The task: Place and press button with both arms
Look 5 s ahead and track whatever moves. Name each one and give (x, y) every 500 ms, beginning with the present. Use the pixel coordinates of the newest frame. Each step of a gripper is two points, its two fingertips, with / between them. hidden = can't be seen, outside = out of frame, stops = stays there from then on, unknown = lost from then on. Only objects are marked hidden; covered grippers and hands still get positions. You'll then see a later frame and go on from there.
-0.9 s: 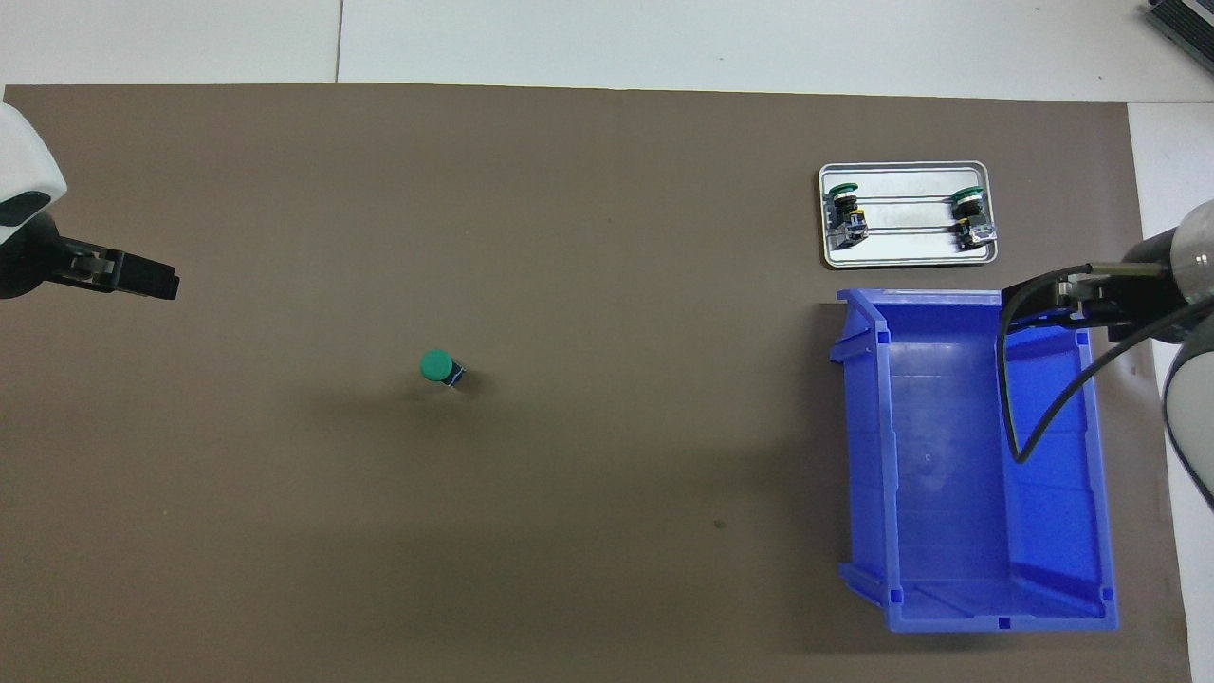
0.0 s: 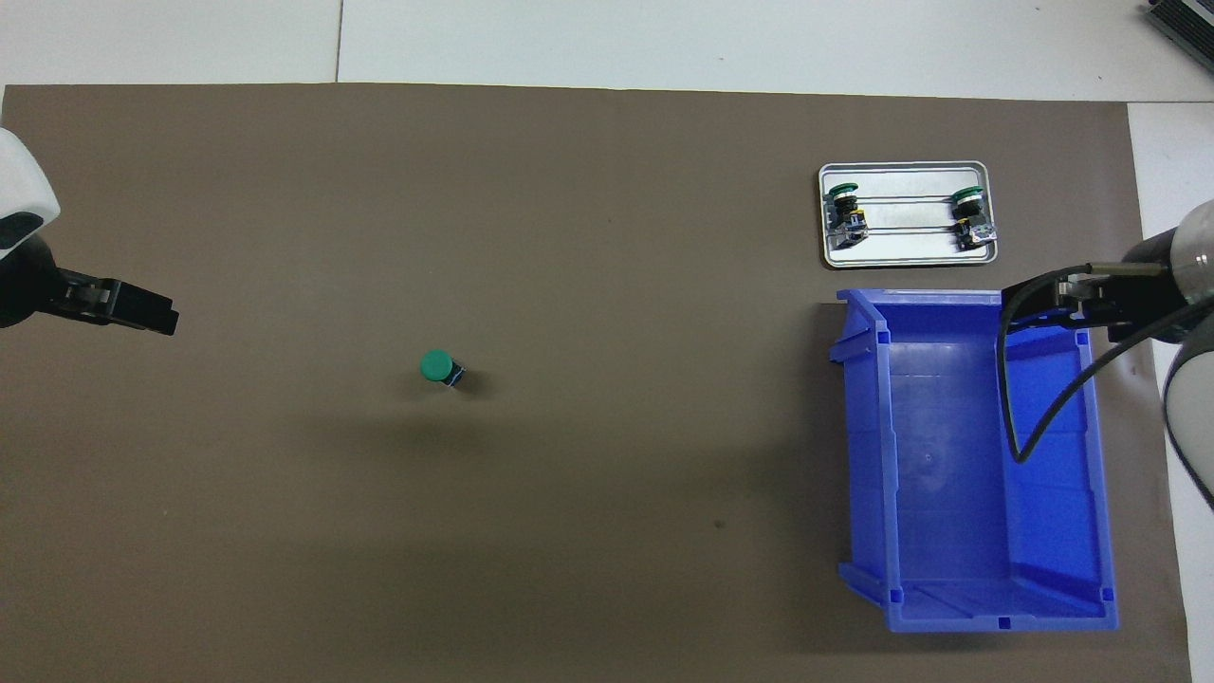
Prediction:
robot's left gripper: (172, 338)/(82, 326) (180, 360)/(93, 348) (182, 363)/(89, 350) (160, 334)/(62, 321) (156, 315)/(56, 309) stops
robot's right gripper: (1110, 330)/(1007, 322) (1110, 330)/(1007, 323) (1109, 331)/(1006, 324) (1072, 322)/(969, 315) (875, 330)/(779, 314) (685, 335)/(601, 308) (553, 326)/(474, 300) (493, 367)/(422, 353) (478, 372)/(411, 364) (471, 361)/(417, 359) (459, 360)/(427, 359)

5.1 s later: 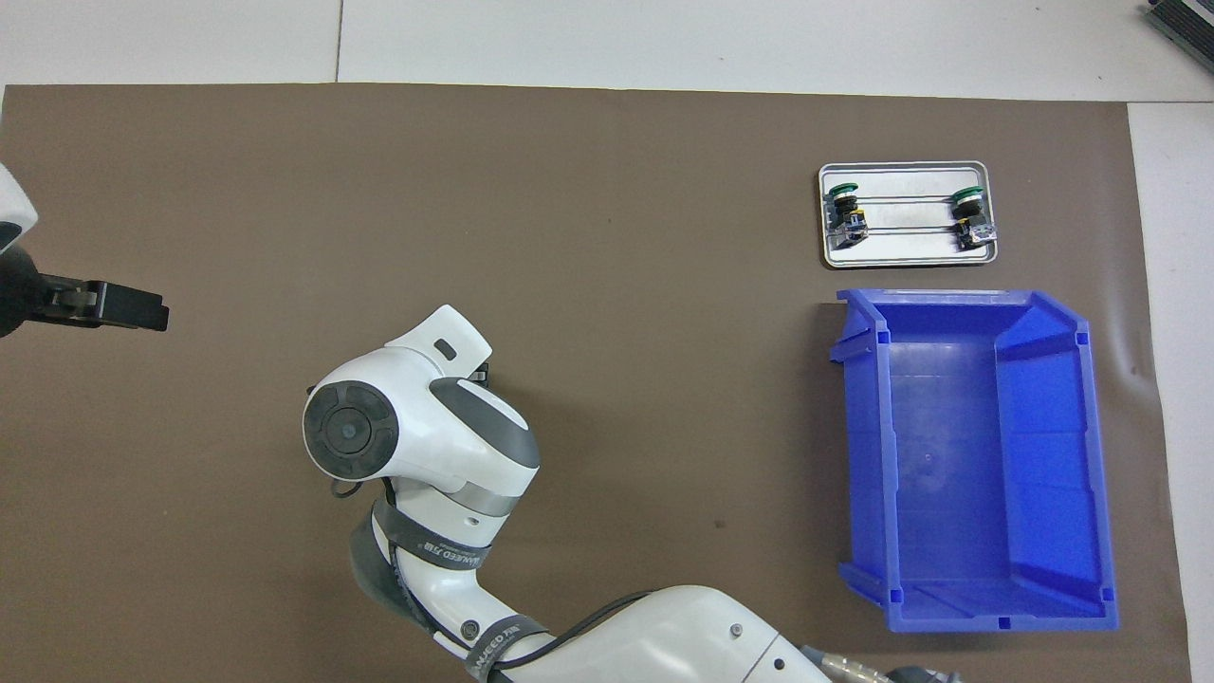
robot's right gripper: (459, 360)/(428, 359) (474, 326)/(441, 323) (663, 291)/(629, 281) (853, 289)/(816, 278) (962, 318)/(924, 313) (981, 323)/(946, 320) (952, 323)/(921, 327) (952, 325)/(913, 331) (1009, 315)/(936, 324) (1092, 304)/(1001, 299) (1157, 321)/(1053, 313)

